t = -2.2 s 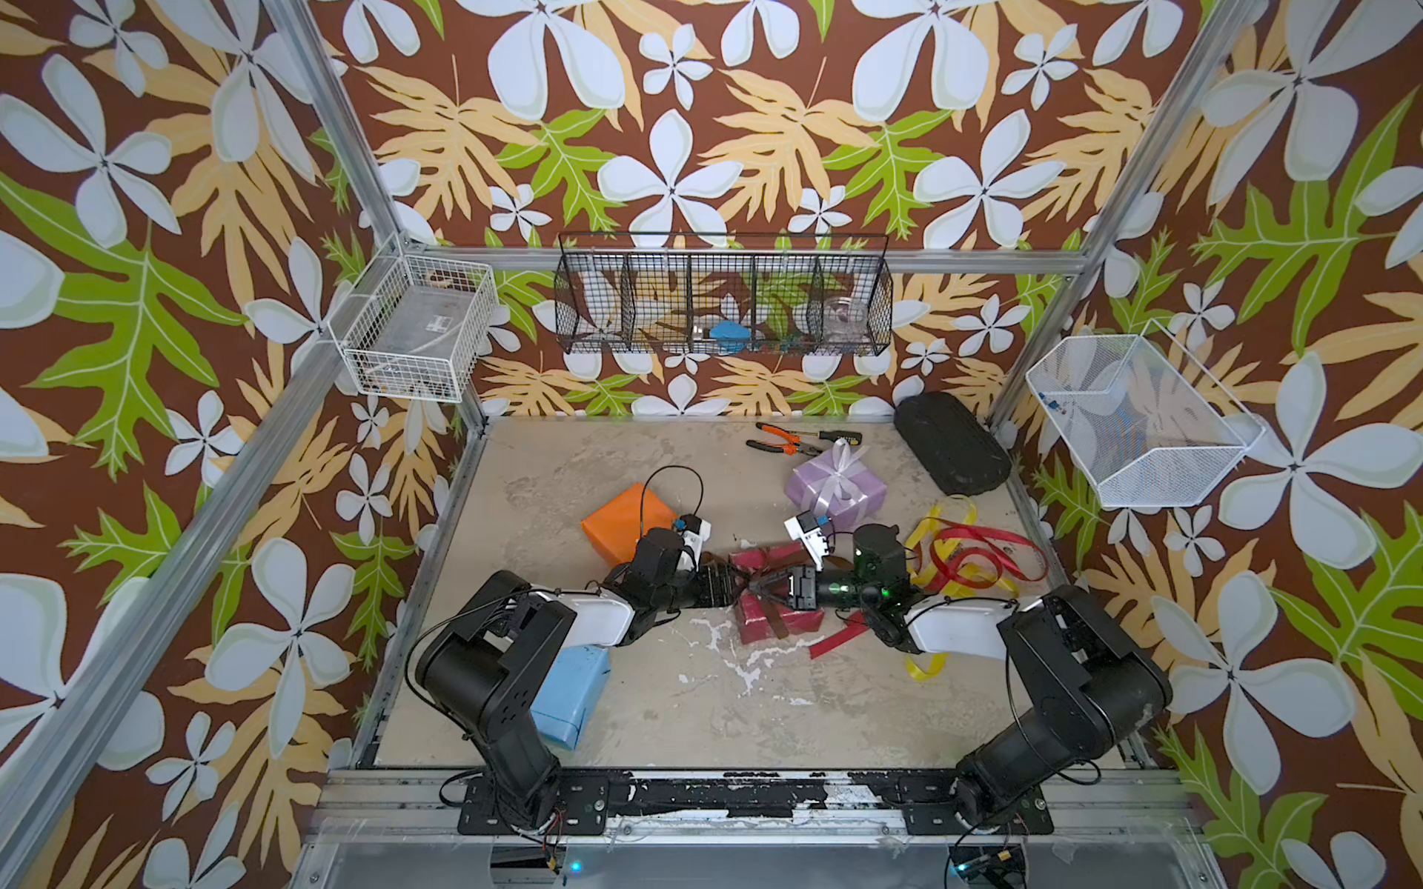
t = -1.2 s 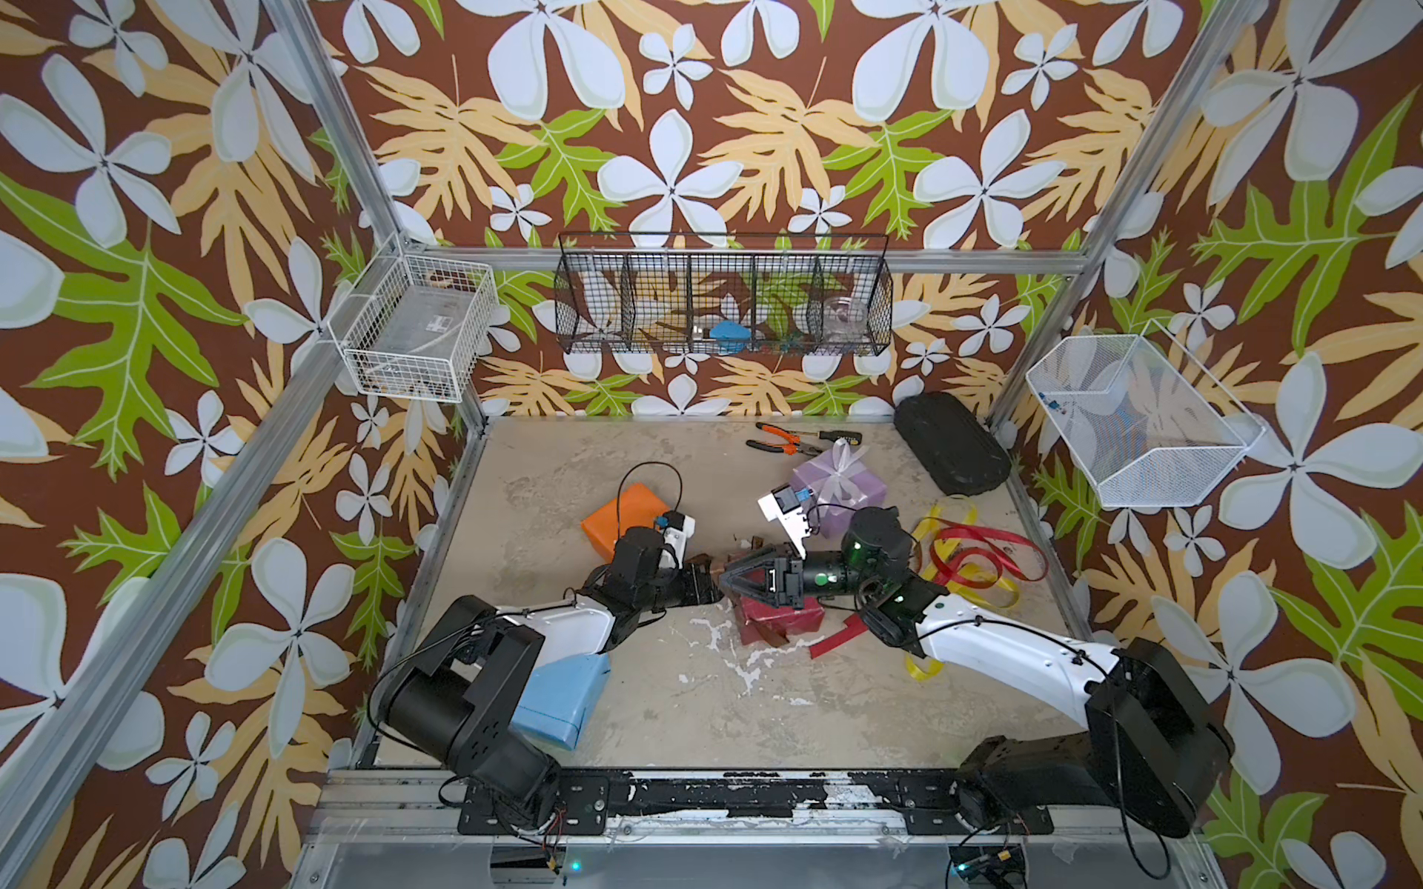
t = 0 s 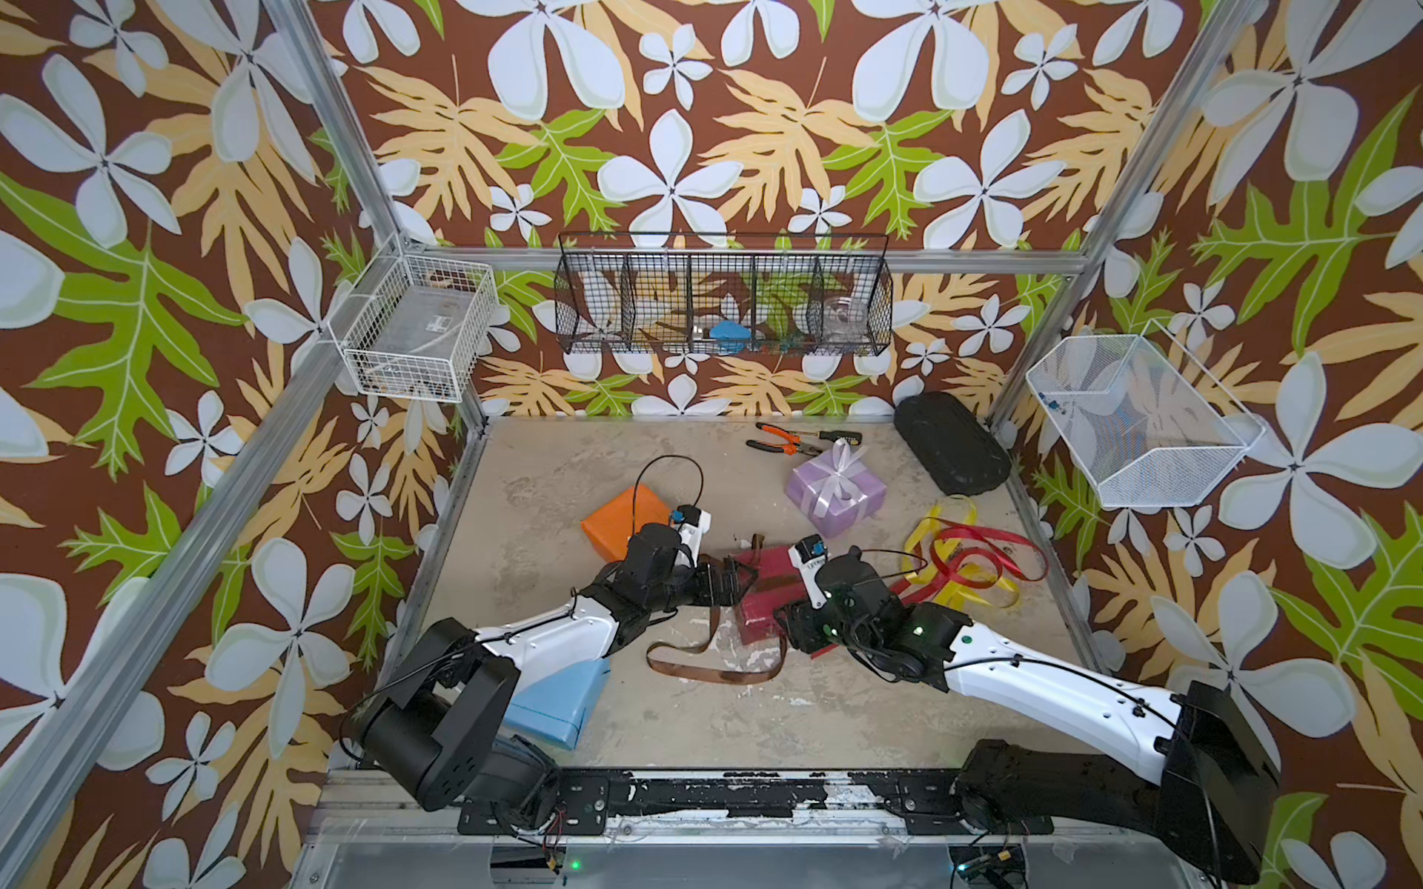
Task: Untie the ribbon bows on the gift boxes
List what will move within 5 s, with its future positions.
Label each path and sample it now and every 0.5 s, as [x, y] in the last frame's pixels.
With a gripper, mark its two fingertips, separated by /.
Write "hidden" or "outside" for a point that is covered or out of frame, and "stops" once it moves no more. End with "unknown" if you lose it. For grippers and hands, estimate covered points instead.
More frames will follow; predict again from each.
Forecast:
brown ribbon: [725, 629] [723, 631] [722, 624] [720, 616] [733, 597] [744, 585] stops
robot's left gripper: [715, 572]/[756, 572] [772, 570]/[807, 574] [734, 519]/[777, 521] [736, 552]/[777, 554] [730, 586]/[767, 583] [714, 566]/[757, 566] stops
robot's right gripper: [775, 612]/[802, 602] [798, 636]/[799, 635] [802, 625]/[804, 625] [806, 604]/[807, 604] [805, 563]/[806, 563] [795, 550]/[816, 548] [772, 571]/[786, 568] [748, 568]/[759, 566] [750, 570]/[755, 571] [750, 563]/[751, 563] [756, 545]/[757, 545]

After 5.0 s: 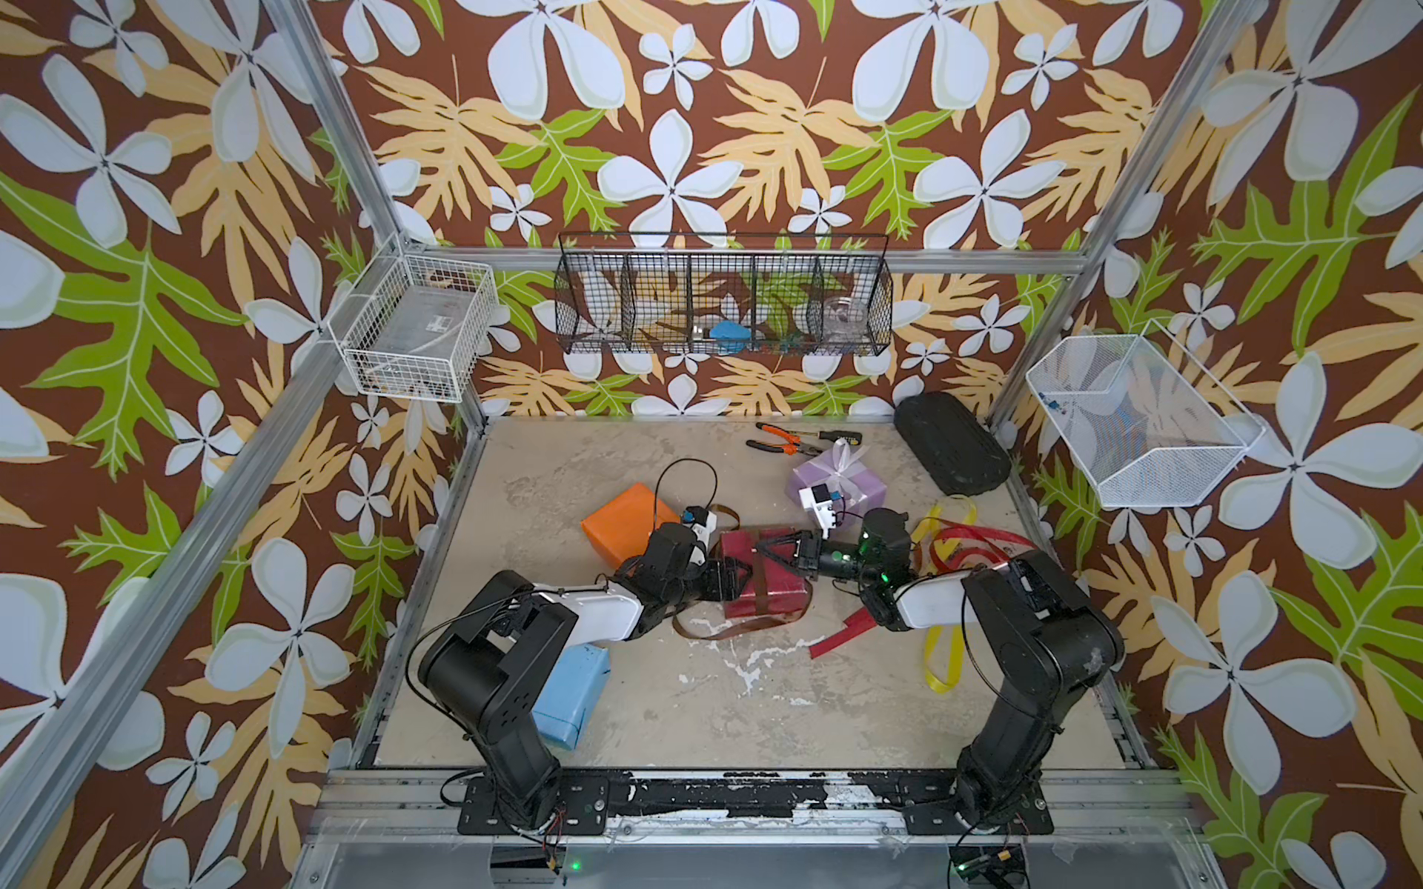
brown ribbon: [745, 587] [751, 589] [760, 571] [763, 556] [766, 542] [768, 535] [764, 541] [771, 532] [780, 503] [796, 473] [815, 482]
robot's left gripper: [718, 572]/[750, 573] [719, 571]/[751, 573] [719, 573]/[752, 574] [720, 575]/[752, 576] [721, 577]/[753, 578] [727, 577]/[758, 578] [729, 565]/[770, 565] stops
robot's right gripper: [756, 545]/[757, 545] [756, 524]/[756, 524] [759, 492]/[759, 492] [764, 460]/[764, 460] [769, 431]/[769, 431] [772, 413]/[772, 413] [768, 428]/[768, 428] [775, 407]/[775, 407] [791, 348]/[791, 348] [822, 302]/[822, 302] [855, 325]/[856, 324]

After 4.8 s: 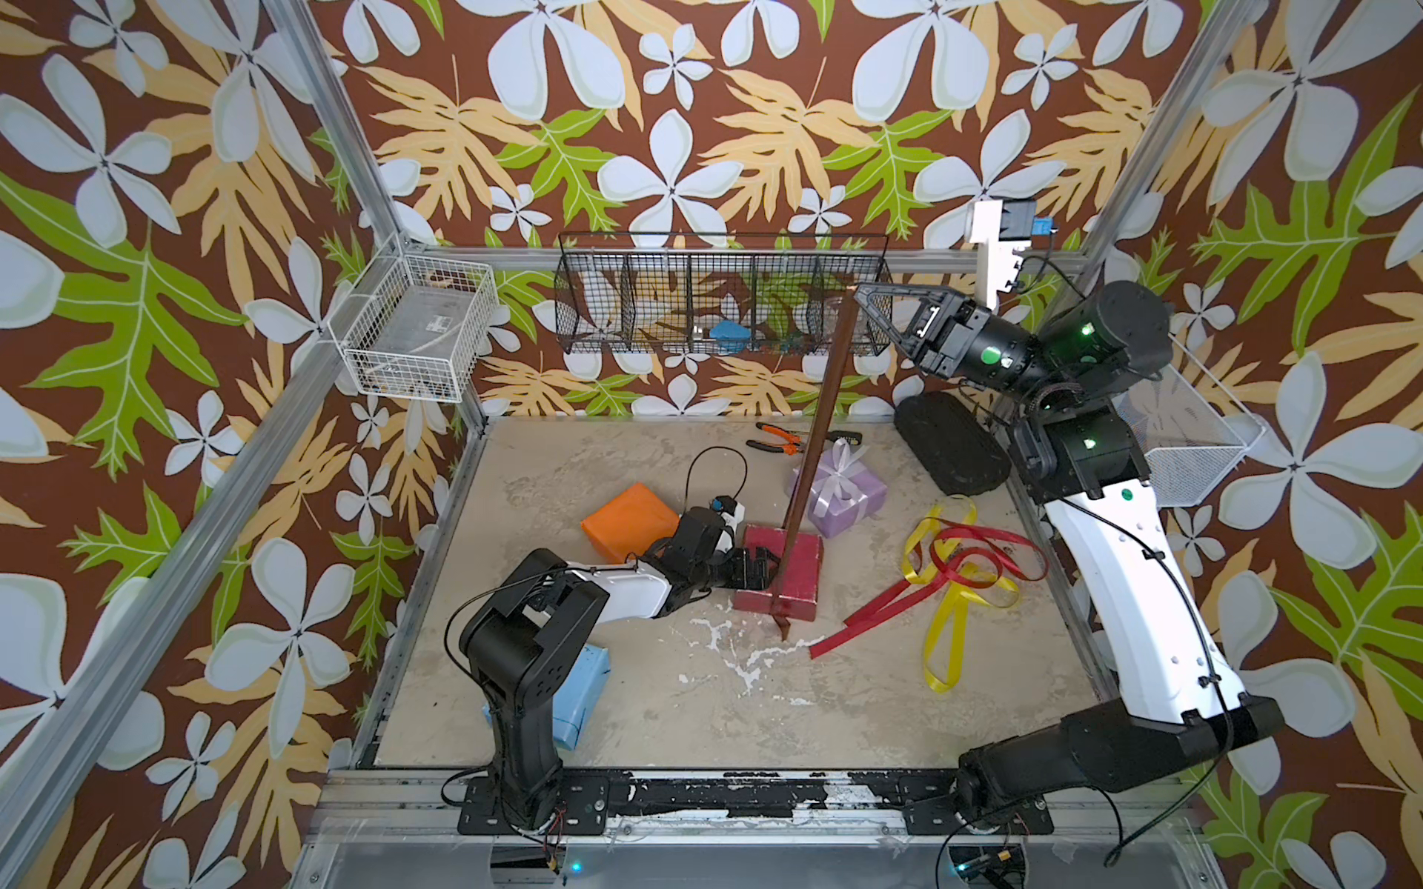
brown ribbon: [814, 456] [819, 522] [844, 567] [835, 580] [827, 593] [821, 598] stops
robot's right gripper: [856, 290]/[855, 289] [893, 390]/[894, 390] [982, 506]/[983, 507] [942, 533]/[963, 567] [854, 541]/[886, 551] [756, 634]/[778, 625] [837, 572]/[872, 573] [876, 561]/[907, 569] [766, 650]/[786, 641] [746, 648]/[765, 643] [748, 637]/[749, 637]

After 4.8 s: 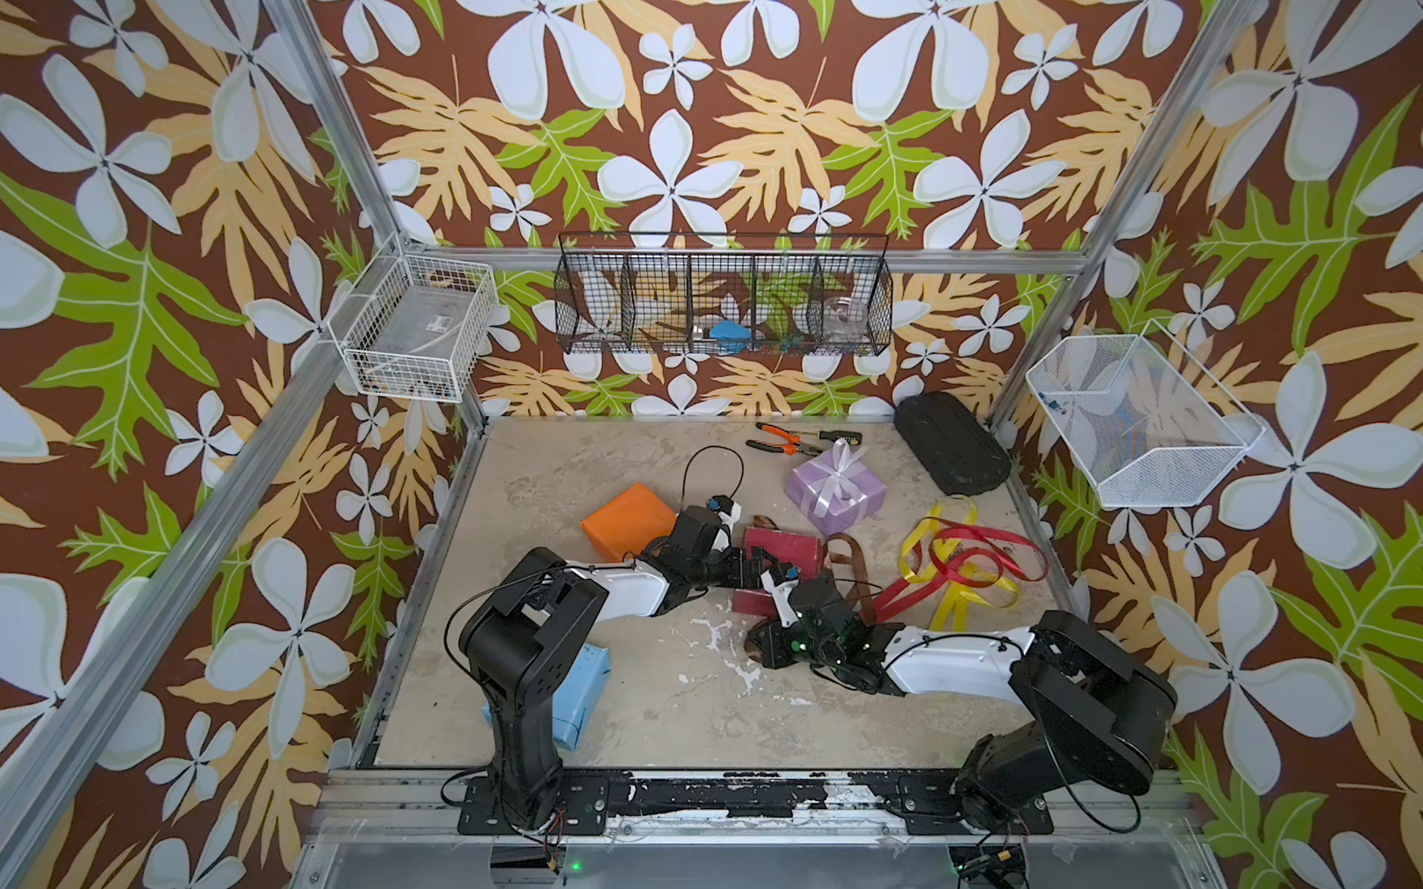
brown ribbon: [814, 605] [814, 605] [814, 605] [816, 602] [820, 597] [835, 590] [854, 588] stops
robot's right gripper: [749, 637]/[750, 637] [756, 609]/[757, 608] [760, 643]/[770, 638] [746, 660]/[762, 651] [746, 630]/[747, 629] [818, 558]/[820, 558] [941, 516]/[943, 517] [907, 516]/[956, 536] [874, 531]/[920, 542] [889, 546]/[947, 546] [861, 552]/[917, 546]

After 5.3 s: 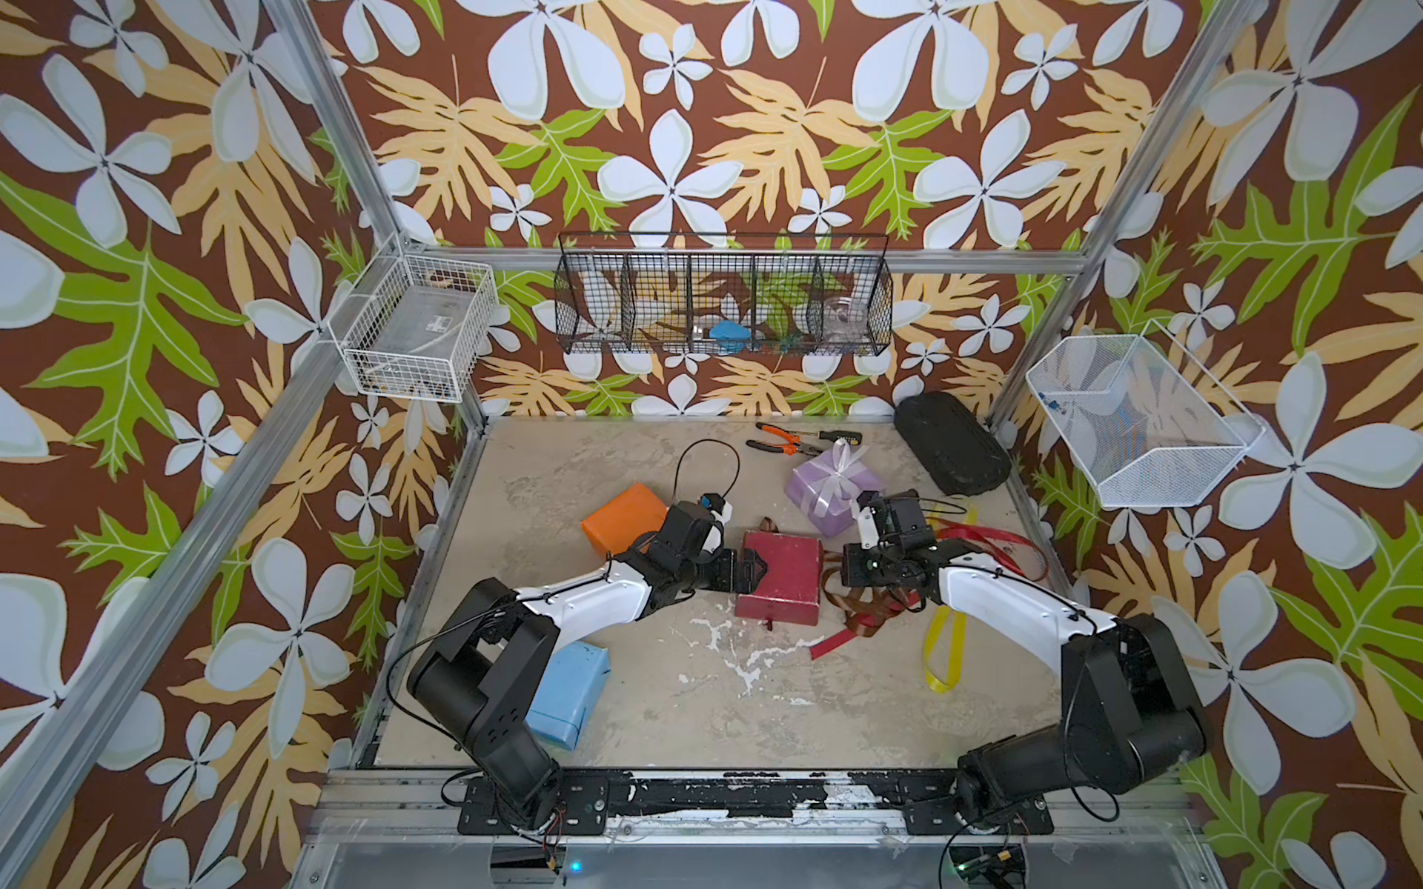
red gift box: [778, 578] [767, 578] [747, 576] [738, 576] [733, 577] [721, 581] [716, 582] [716, 582] [715, 581] [698, 574] [655, 556]
brown ribbon: [856, 596] [852, 598] [847, 598] [845, 598] [842, 597] [835, 594] [834, 593] [848, 583] [871, 576] [882, 576] [885, 576]
robot's left gripper: [722, 565]/[767, 569] [716, 559]/[762, 563] [705, 547]/[752, 549] [695, 556]/[742, 557] [702, 554]/[748, 556] [692, 555]/[740, 558] [693, 556]/[740, 559] [696, 557]/[743, 560] [772, 568]/[820, 579] [789, 592]/[837, 600] [725, 572]/[772, 571]
robot's right gripper: [845, 565]/[846, 565] [808, 597]/[809, 597] [763, 589]/[764, 589] [791, 547]/[795, 546] [770, 589]/[774, 588] [775, 568]/[792, 563] [756, 568]/[778, 564] [805, 552]/[806, 552] [948, 535]/[952, 537] [910, 498]/[959, 517] [866, 474]/[909, 486]

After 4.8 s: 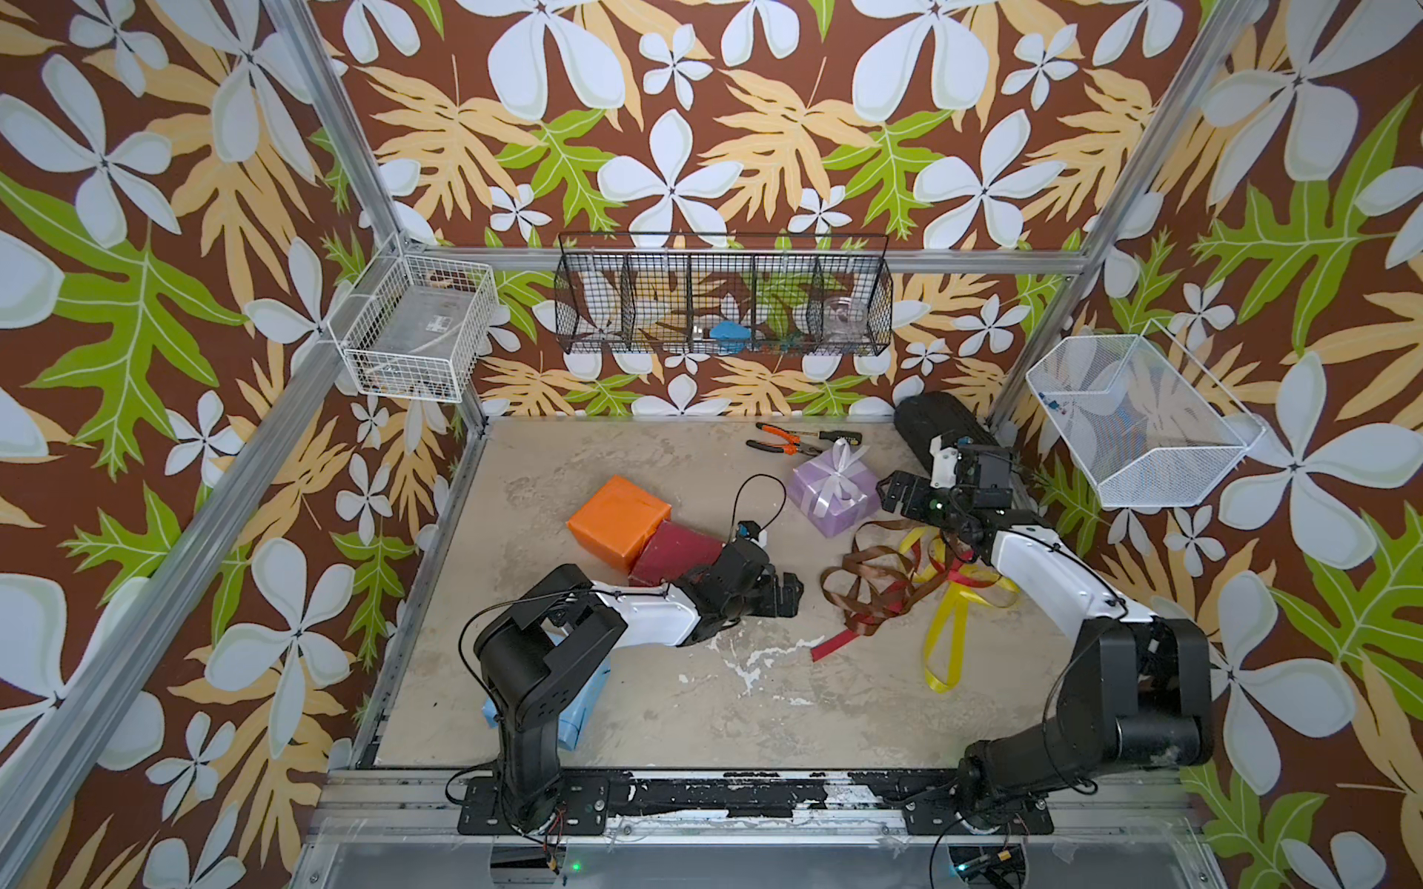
red gift box: [674, 565] [627, 544] [617, 542] [616, 544] [632, 560] stops
purple gift box: [836, 491] [834, 491] [811, 498] [783, 507] [765, 511] stops
white ribbon: [836, 476] [834, 477] [812, 486] [784, 497] [770, 502] stops
orange gift box: [620, 522] [587, 502] stops
robot's left gripper: [754, 585]/[801, 588] [689, 558]/[737, 553] [704, 553]/[748, 552] [705, 545]/[748, 543] [710, 493]/[749, 485] [724, 499]/[758, 491] [738, 498]/[753, 494] [743, 490]/[749, 489] [747, 489]/[748, 489] [746, 493]/[747, 493] [723, 484]/[724, 484]
robot's right gripper: [878, 486]/[924, 499] [851, 447]/[890, 455] [824, 475]/[851, 481] [785, 509]/[807, 510] [808, 488]/[840, 490] [821, 488]/[860, 492] [822, 491]/[862, 496] [822, 488]/[848, 493] [815, 483]/[835, 488] [820, 491]/[821, 492] [867, 485]/[867, 485]

